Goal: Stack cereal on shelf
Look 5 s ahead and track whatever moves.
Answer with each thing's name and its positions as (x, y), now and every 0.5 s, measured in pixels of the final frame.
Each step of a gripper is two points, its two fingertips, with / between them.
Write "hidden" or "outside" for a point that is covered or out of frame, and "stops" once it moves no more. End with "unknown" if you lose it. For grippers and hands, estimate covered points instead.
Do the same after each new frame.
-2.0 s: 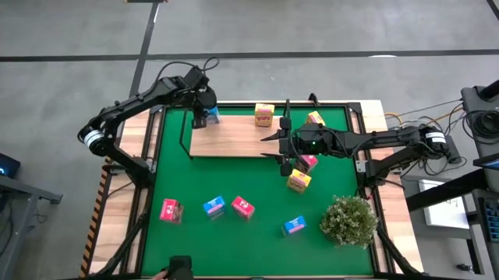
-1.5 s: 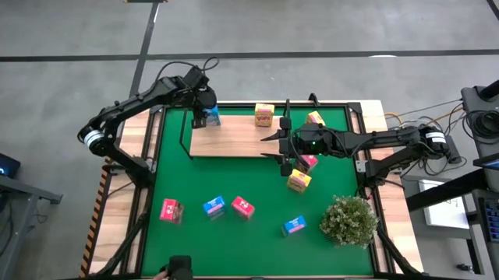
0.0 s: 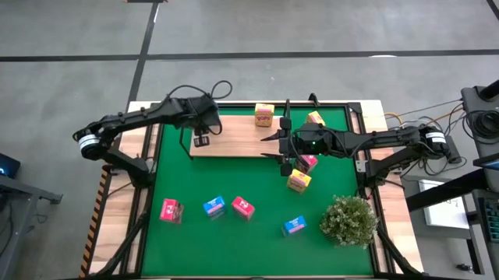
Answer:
pink cereal box: (243, 208) (243, 208) (243, 208) (243, 208) (243, 208) (243, 208) hidden hidden (242, 208) (241, 191) (240, 169)
robot's left gripper: (206, 123)/(207, 128) (205, 116)/(206, 120) (204, 116)/(205, 120) (210, 135)/(211, 139) (220, 184)/(219, 189) (211, 201)/(210, 206) (210, 201)/(209, 206) (210, 201)/(209, 206) (211, 199)/(210, 203) (213, 200)/(211, 204) (205, 190)/(204, 195)
robot's right gripper: (260, 153)/(260, 141) (260, 153)/(260, 141) (260, 153)/(260, 141) (259, 153)/(260, 142) (252, 160)/(253, 150) (255, 191)/(259, 182) (250, 209)/(254, 199) (241, 212)/(248, 197) (242, 212)/(248, 199) (243, 211)/(247, 201) (247, 198)/(249, 187)

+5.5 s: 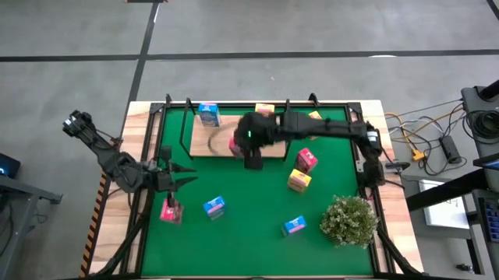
pink cereal box: (239, 147) (245, 128) (247, 121) (248, 121) (248, 121) (243, 119) (236, 116) stops
robot's right gripper: (240, 149)/(241, 139) (235, 111)/(235, 101) (237, 108)/(237, 99) (243, 117)/(243, 105) (243, 119)/(243, 107) (240, 118)/(240, 109) (233, 113)/(234, 105) (234, 113)/(235, 105) (233, 114)/(235, 103) (225, 112)/(226, 106) (233, 116)/(233, 115)

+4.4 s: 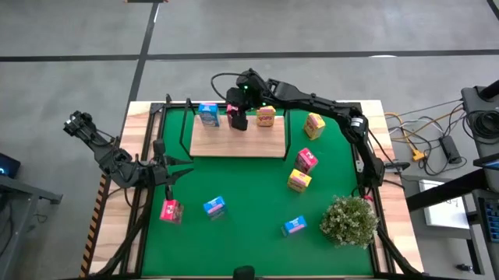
robot's left gripper: (193, 163)/(194, 168) (193, 163)/(194, 168) (193, 163)/(194, 168) (193, 163)/(194, 168) (193, 163)/(194, 168) (194, 163)/(195, 168) (202, 172)/(202, 176) (208, 178)/(209, 183) (213, 193)/(213, 198) (215, 212)/(216, 217) (222, 219)/(223, 224)
robot's right gripper: (225, 111)/(226, 103) (228, 112)/(228, 112) (243, 118)/(243, 118) (243, 115)/(243, 115) (243, 117)/(243, 116) (238, 145)/(238, 145) (237, 169)/(237, 169) (243, 168)/(243, 168) (240, 162)/(240, 162) (239, 156)/(239, 156) (238, 156)/(238, 155)

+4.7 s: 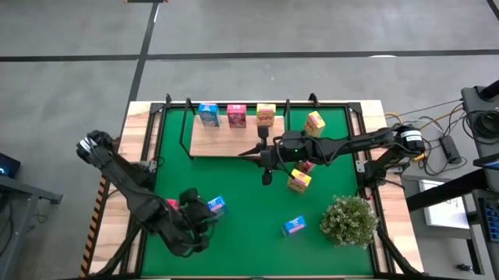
blue cereal box: (214, 208) (214, 208) (214, 208) (214, 208) (214, 208) (215, 205) (217, 190) (220, 176) (217, 143) (213, 136) (211, 137)
robot's left gripper: (216, 216)/(217, 220) (223, 220)/(225, 225) (216, 203)/(222, 213) (215, 196)/(224, 210) (212, 197)/(219, 211) (208, 199)/(215, 213) (211, 203)/(215, 212) (216, 186)/(217, 196) (213, 134)/(215, 143) (210, 133)/(213, 141) (209, 130)/(212, 142)
robot's right gripper: (238, 156)/(238, 156) (238, 156)/(238, 156) (245, 162)/(245, 161) (260, 167)/(260, 167) (264, 179)/(264, 178) (266, 186)/(266, 186) (267, 188)/(267, 188) (267, 188)/(267, 188) (267, 189)/(267, 188) (267, 188)/(267, 188) (265, 184)/(265, 183)

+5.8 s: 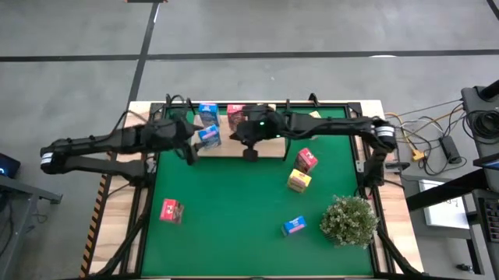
robot's left gripper: (204, 129)/(209, 141) (205, 137)/(209, 150) (196, 127)/(202, 140) (192, 124)/(199, 136) stops
robot's right gripper: (230, 137)/(230, 137) (220, 144)/(220, 144) (220, 135)/(220, 130) (214, 128)/(216, 116) (212, 131)/(214, 119) (209, 133)/(210, 120) (209, 134)/(209, 122) (210, 135)/(210, 124) (211, 136)/(211, 126) (210, 134)/(211, 125) (208, 129)/(211, 121)

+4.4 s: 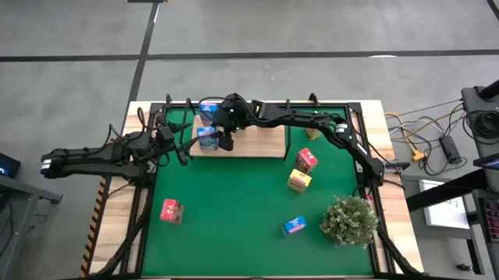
robot's left gripper: (193, 124)/(199, 136) (193, 124)/(199, 136) (193, 124)/(199, 136) (193, 125)/(199, 136) (193, 125)/(199, 136) (193, 125)/(199, 137) (193, 125)/(199, 137) (193, 125)/(199, 136) (193, 125)/(199, 136) (195, 126)/(202, 138) (202, 129)/(207, 142)
robot's right gripper: (210, 135)/(211, 126) (208, 130)/(210, 121) (208, 133)/(210, 124) (208, 133)/(210, 125) (208, 135)/(211, 123) (208, 137)/(211, 124) (208, 148)/(208, 147) (207, 143)/(207, 143) (208, 136)/(209, 136) (212, 143)/(212, 143) (230, 142)/(230, 142)

